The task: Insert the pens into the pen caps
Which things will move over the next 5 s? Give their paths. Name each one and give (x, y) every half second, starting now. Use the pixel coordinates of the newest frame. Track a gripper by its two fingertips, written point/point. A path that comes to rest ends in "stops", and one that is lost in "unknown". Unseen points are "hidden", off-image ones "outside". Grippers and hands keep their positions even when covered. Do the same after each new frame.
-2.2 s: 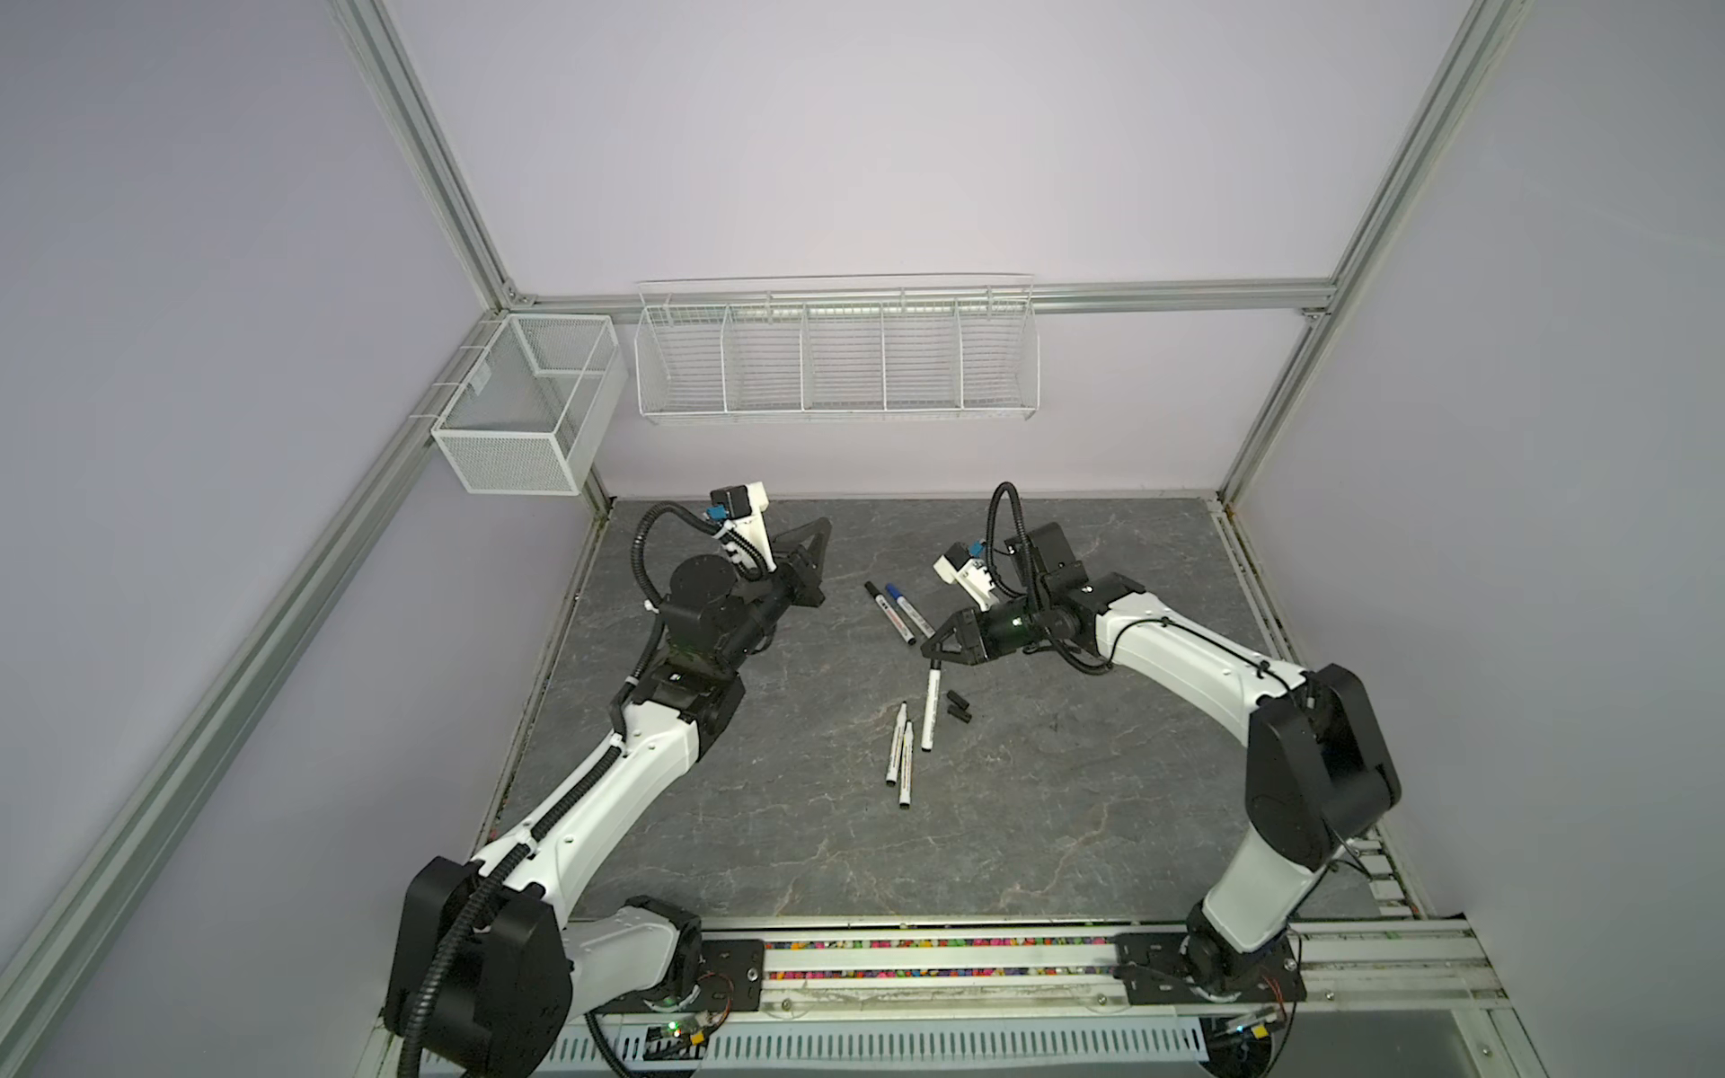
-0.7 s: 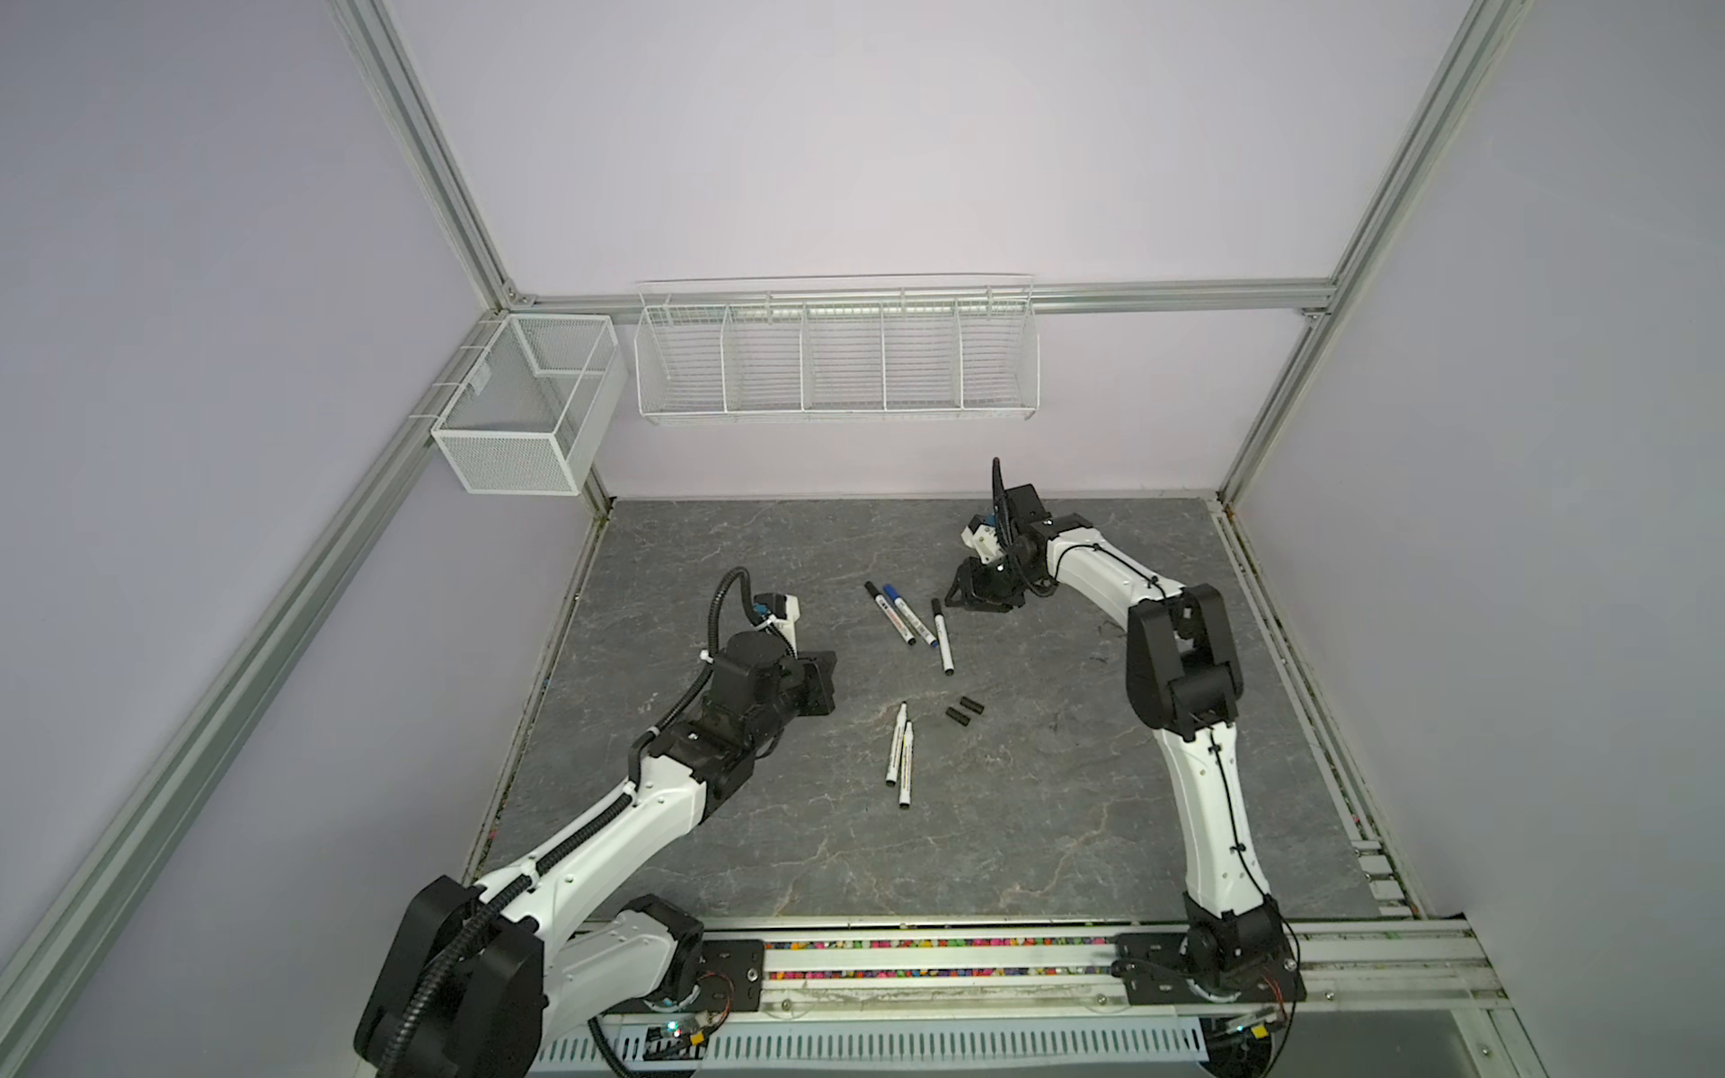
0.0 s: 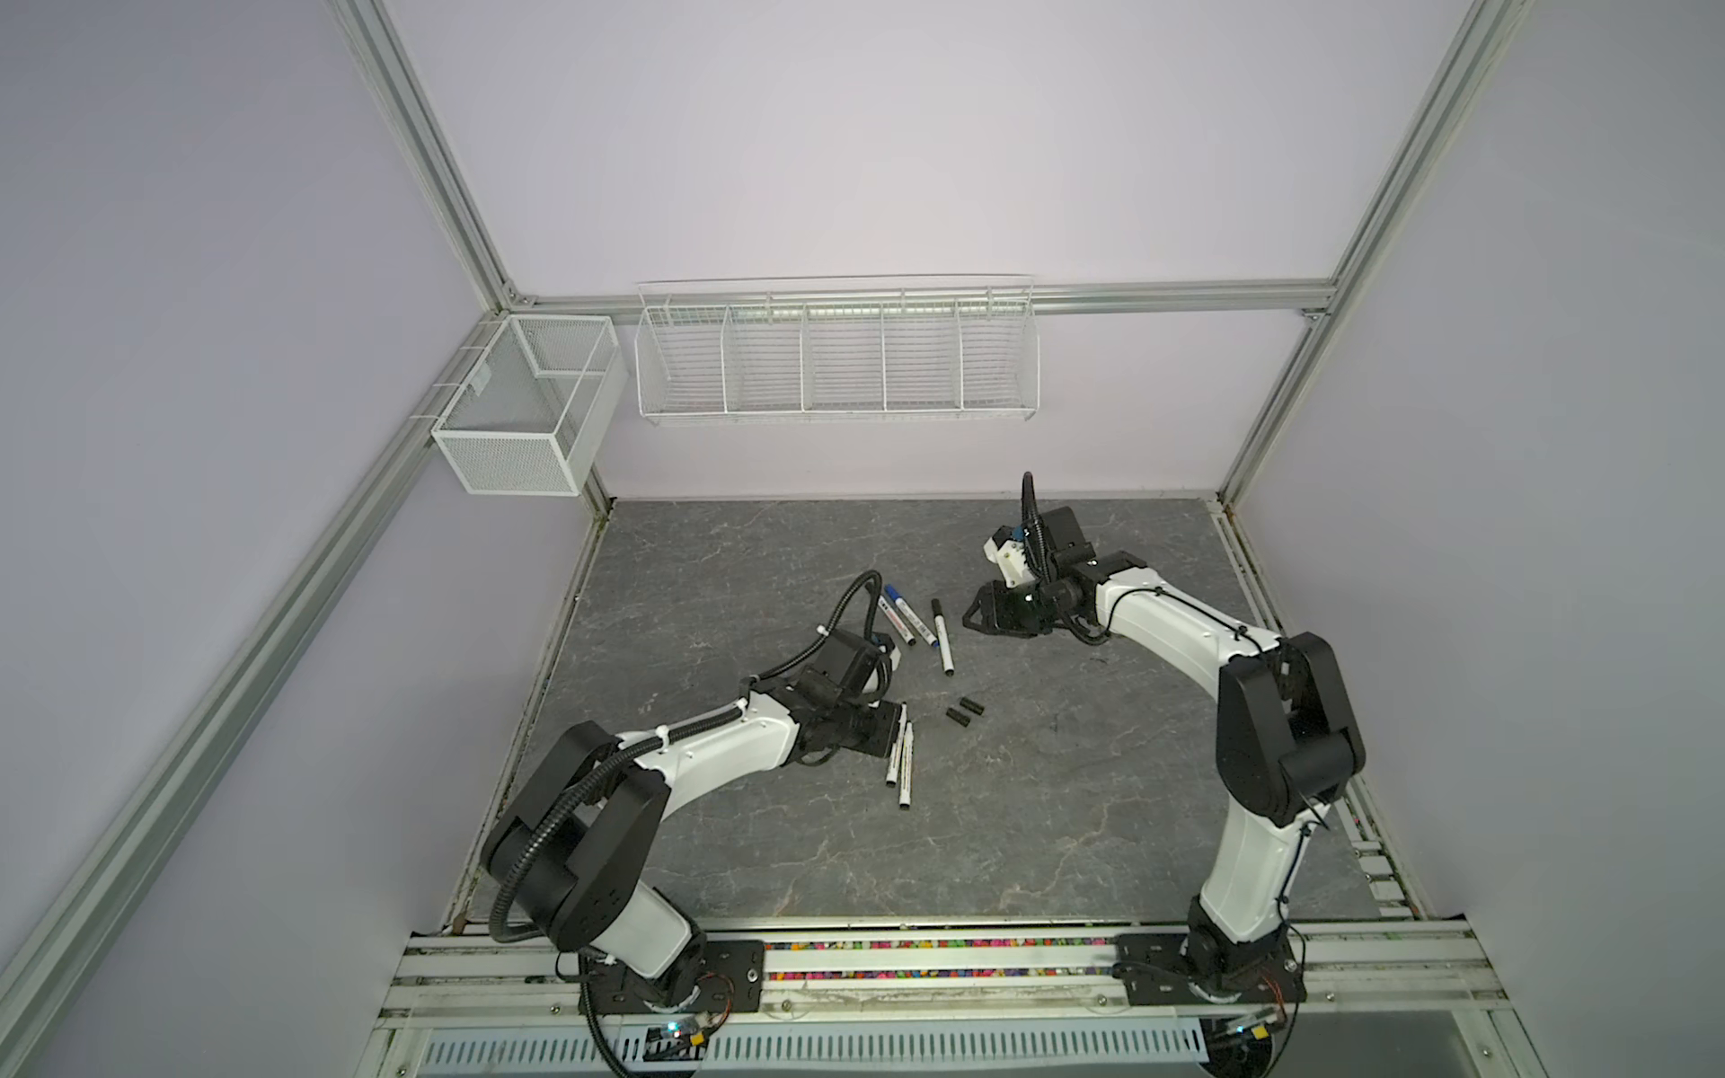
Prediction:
white marker: (895, 744) (895, 744) (892, 715) (889, 686) (896, 661) (909, 650) (910, 646) (911, 641) (894, 643) stops
robot's left gripper: (893, 730)/(897, 731) (883, 748)/(899, 753) (879, 754)/(895, 760) (876, 756)/(881, 757) (903, 664)/(908, 665) (906, 660)/(910, 661) (901, 660)/(919, 663) (913, 659)/(917, 660) (896, 661)/(900, 662) stops
robot's right gripper: (964, 620)/(984, 623) (966, 621)/(985, 622) (966, 621)/(985, 622) (969, 623)/(988, 624) (915, 622)/(934, 621) (900, 619)/(906, 620) (898, 618)/(903, 619) (906, 624)/(922, 625) (971, 705)/(999, 697) (977, 711)/(1004, 699) (965, 710)/(989, 698)

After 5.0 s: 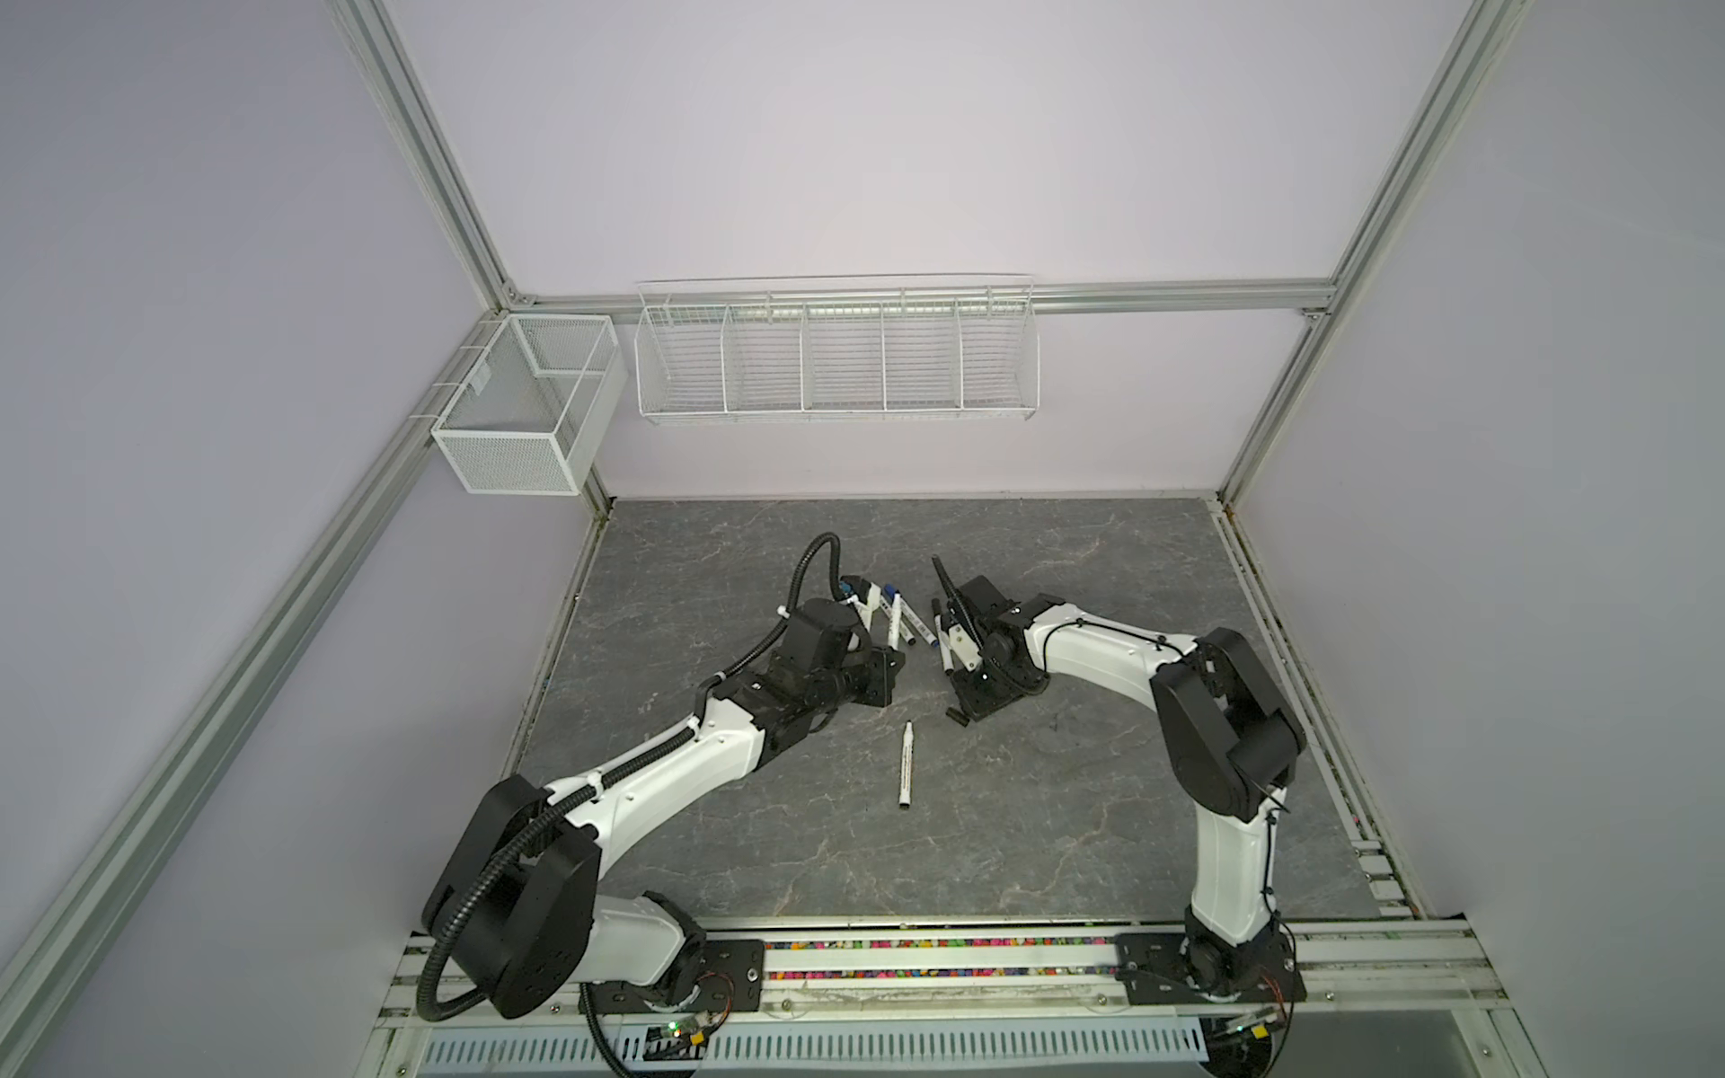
white marker: (892, 636) (898, 647) (909, 657) (916, 663) (917, 660) (922, 647) (930, 628) (941, 614) (933, 623) stops
black pen cap: (970, 703) (962, 685) (937, 631) (924, 604) (928, 609) (931, 594) (937, 576) (946, 566) (943, 577) stops
robot's left gripper: (895, 659)/(900, 660) (899, 670)/(903, 671) (915, 688)/(920, 690) (916, 689)/(920, 690) (916, 688)/(920, 689) (917, 684)/(922, 685) (938, 630)/(942, 631) (943, 628)/(947, 630) (934, 634)/(939, 637) (927, 629)/(932, 632) (935, 644)/(939, 647)
robot's right gripper: (965, 710)/(989, 698) (963, 685)/(970, 682) (922, 569)/(927, 569) (914, 592)/(919, 593) (921, 604)/(926, 605) (922, 613)/(926, 613) (934, 563)/(937, 564) (940, 569)/(944, 567) (937, 581)/(942, 578) (944, 587)/(956, 580) (934, 565)/(948, 559)

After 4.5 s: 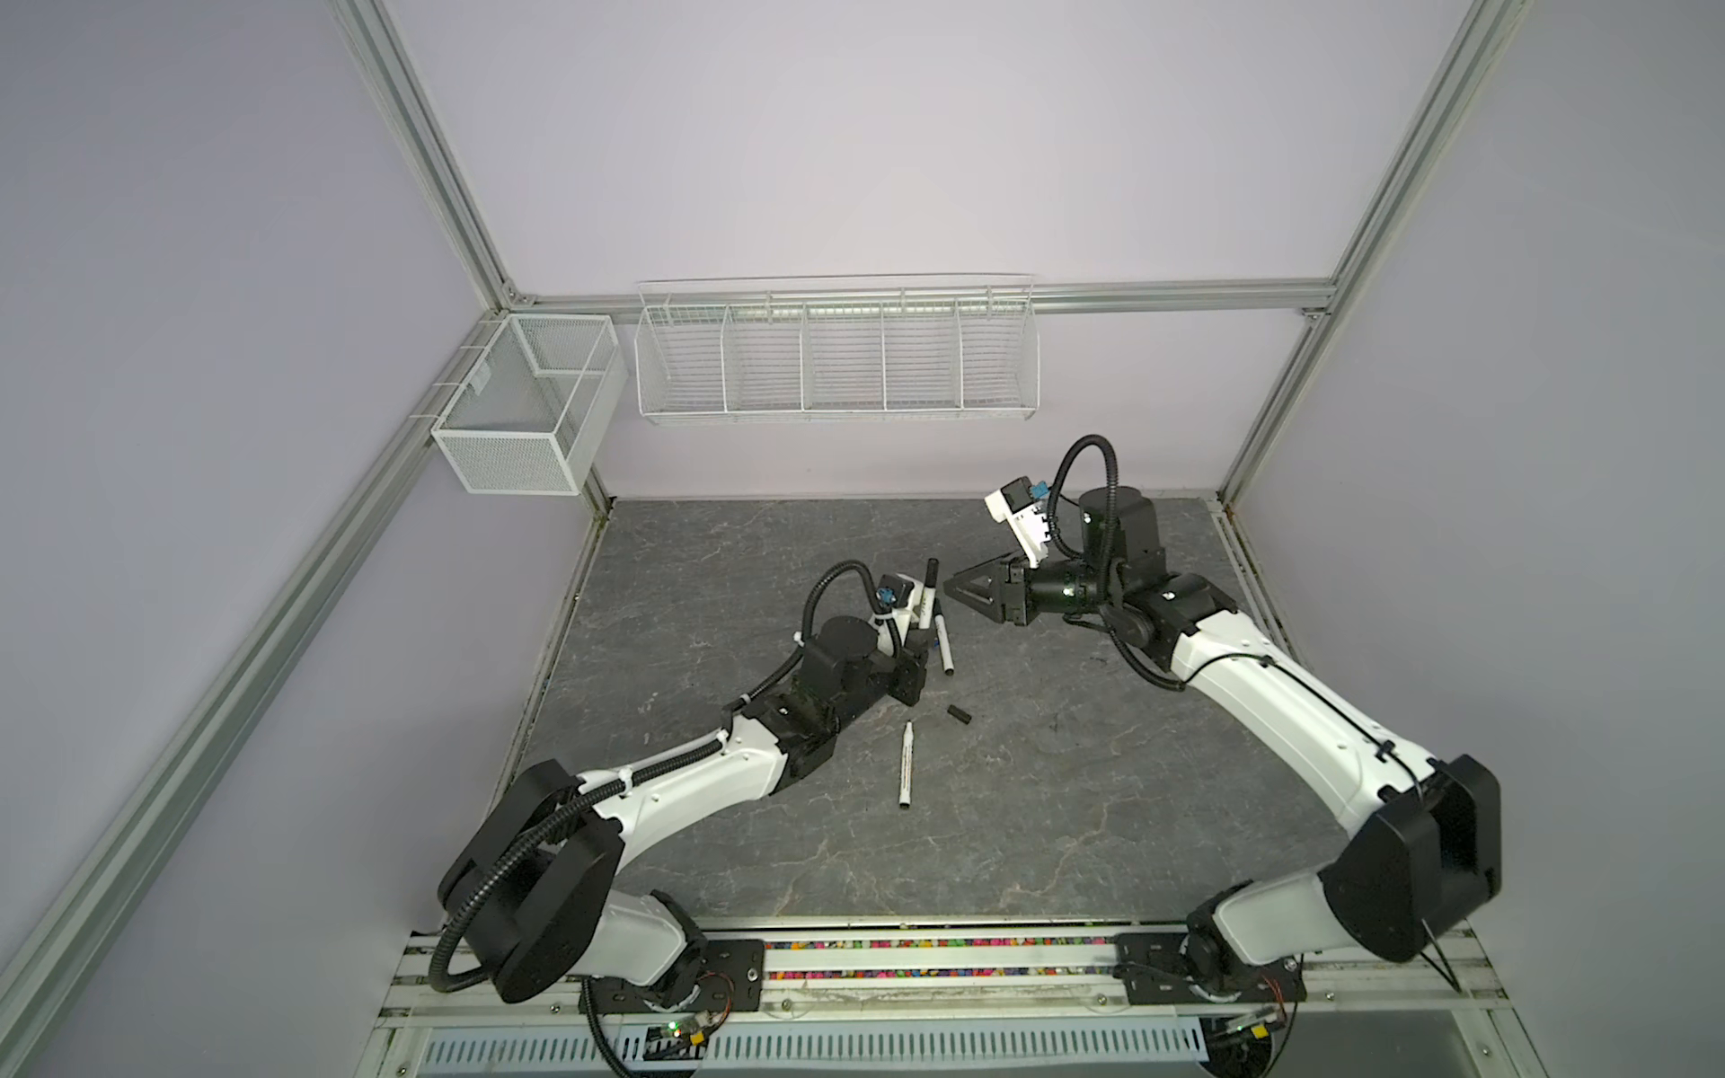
robot's right gripper: (944, 587)/(956, 580) (934, 565)/(948, 559) (930, 587)/(937, 584) (930, 587)/(936, 585) (925, 590)/(931, 589) (934, 591)/(940, 589) (931, 590)/(937, 588) (948, 589)/(970, 582) (928, 565)/(944, 557) (931, 577)/(936, 575) (917, 576)/(921, 574)

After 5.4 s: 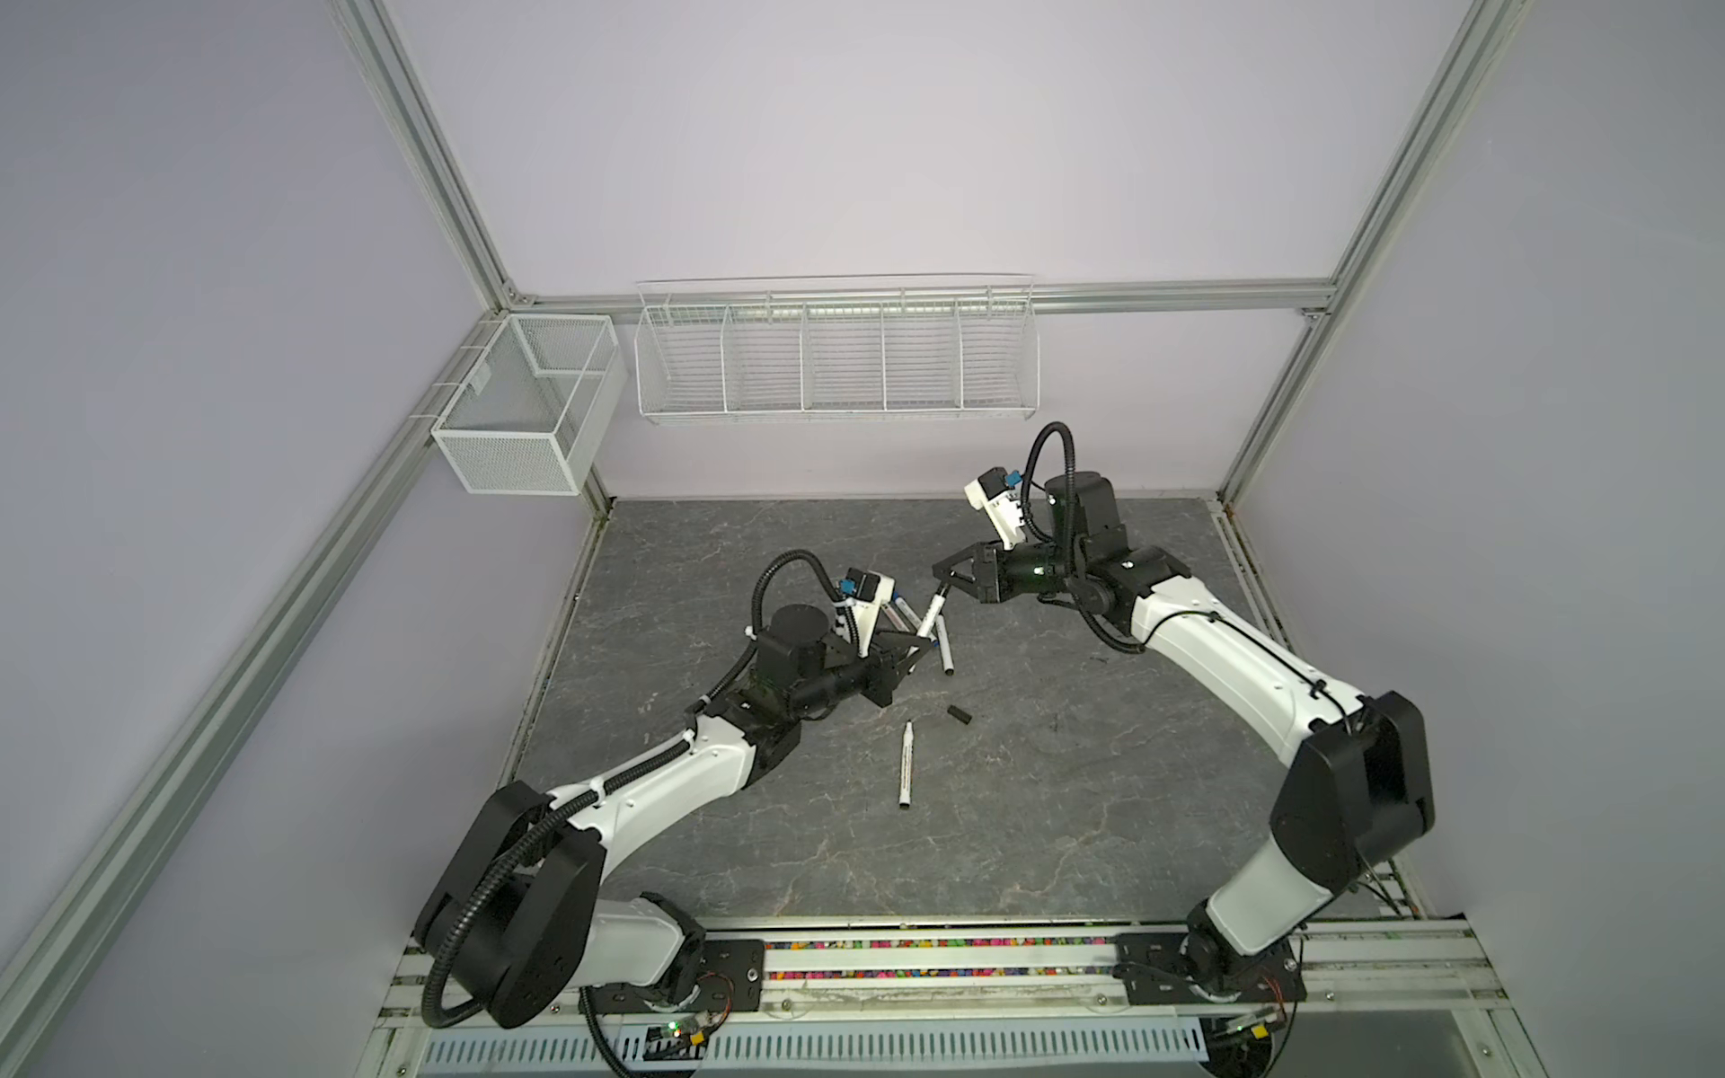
white marker: (924, 628) (922, 631) (919, 636) (917, 638) (912, 600) (912, 585) (914, 594) (917, 600) (936, 620) (955, 641) hidden
black pen cap: (943, 585) (938, 585) (924, 590) (928, 594) (914, 552) (908, 536) (912, 546) (917, 553) (932, 581) (948, 609) hidden
robot's left gripper: (919, 636)/(923, 638) (919, 637)/(923, 639) (919, 639)/(923, 641) (913, 638)/(917, 640) (899, 573)/(904, 574) (910, 588)/(915, 589) (917, 605)/(922, 605) (901, 612)/(936, 618) (865, 681)/(908, 694) (858, 747)/(904, 764) (871, 758)/(911, 776)
robot's right gripper: (935, 575)/(939, 574) (928, 576)/(933, 574) (910, 583)/(915, 580) (922, 590)/(927, 587) (929, 641)/(953, 630) (927, 605)/(949, 597) (904, 590)/(915, 587) (913, 586)/(919, 585) (957, 633)/(964, 633) (957, 642)/(968, 641) (959, 642)/(981, 642)

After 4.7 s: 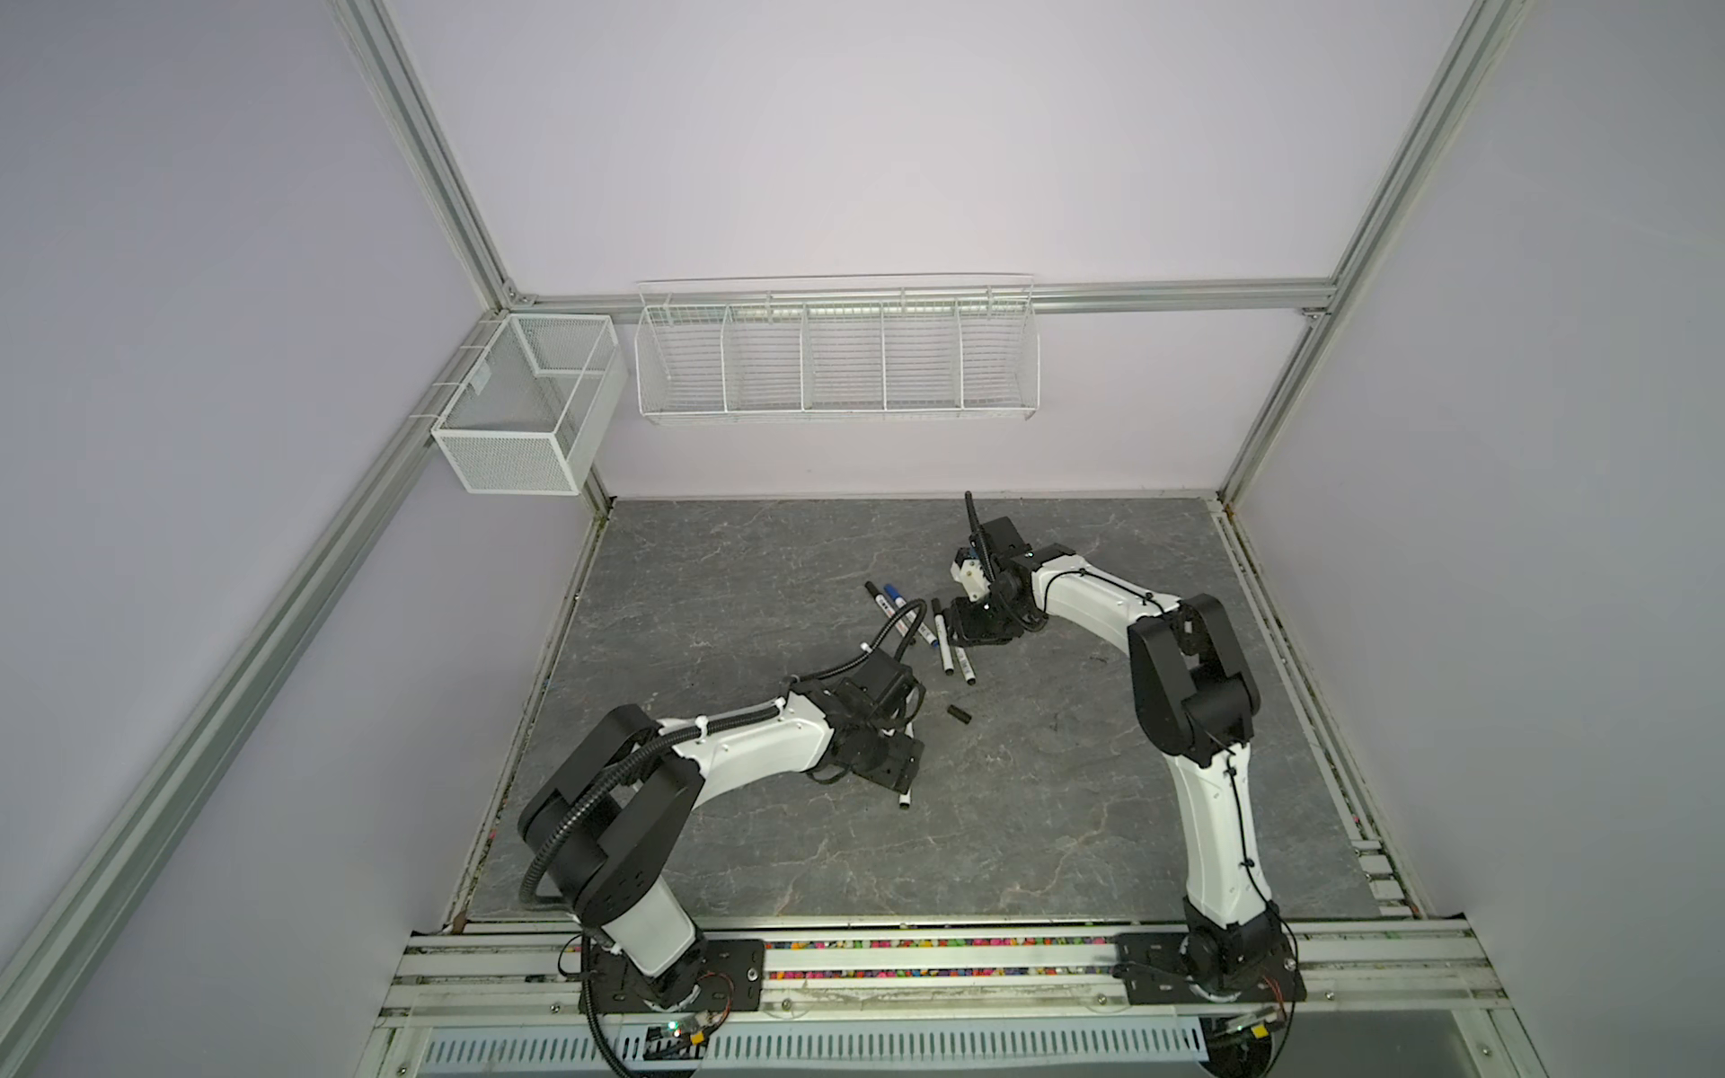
white marker: (906, 765) (905, 749) (904, 733) (903, 717) (908, 701) (914, 674) (879, 660) (865, 665) (867, 670) (895, 680) (911, 680)
black pen cap: (960, 714) (960, 714) (960, 714) (960, 714) (960, 714) (960, 714) (960, 714) (960, 714) (960, 714) (935, 657) (914, 622)
robot's left gripper: (866, 755)/(913, 774) (873, 762)/(898, 773) (891, 752)/(894, 753) (906, 714)/(908, 715) (906, 694)/(910, 696) (914, 679)/(926, 684) (881, 670)/(886, 671) (864, 676)/(869, 677) (867, 678)/(873, 679) (904, 698)/(909, 699) (914, 694)/(919, 696)
robot's right gripper: (950, 641)/(970, 639) (975, 627)/(999, 629) (953, 678)/(977, 670) (903, 684)/(919, 673) (897, 677)/(902, 674) (906, 665)/(911, 663) (922, 673)/(942, 667) (953, 721)/(976, 707) (949, 718)/(957, 711) (935, 605)/(941, 603) (905, 616)/(910, 614)

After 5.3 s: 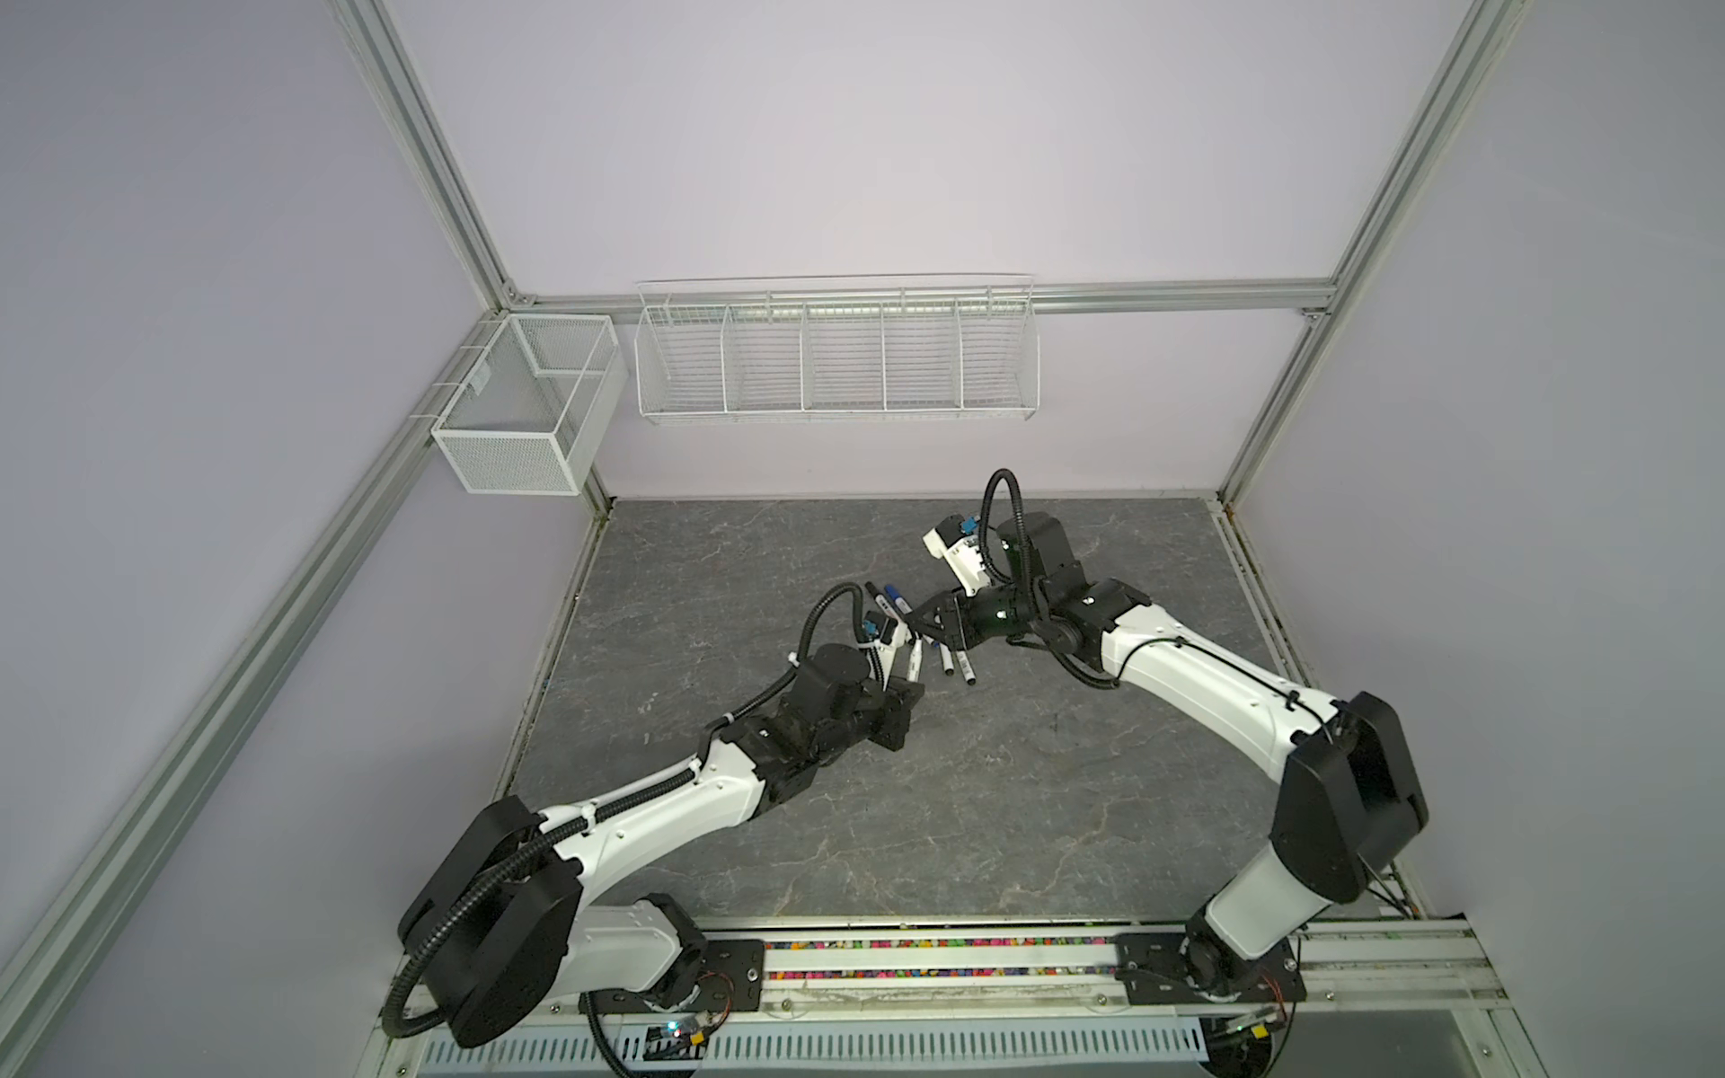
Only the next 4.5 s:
white marker: (911, 676) (913, 668) (927, 647) stops
black pen cap: (914, 625) (918, 615) (927, 598) (939, 601) (949, 604) stops
robot's left gripper: (914, 688)/(919, 690) (916, 679)/(921, 680) (929, 642)/(934, 644) (931, 629)/(936, 631) (941, 645)/(946, 648) (938, 649)/(942, 652) (939, 644)/(944, 647) (940, 643)/(945, 647) (943, 654)/(948, 657) (936, 662)/(941, 666)
robot's right gripper: (906, 621)/(911, 618) (911, 621)/(916, 619) (924, 596)/(929, 592) (930, 627)/(940, 620) (950, 582)/(962, 575) (940, 594)/(945, 591) (940, 599)/(947, 595) (947, 598)/(951, 595) (955, 615)/(959, 612) (950, 622)/(955, 619)

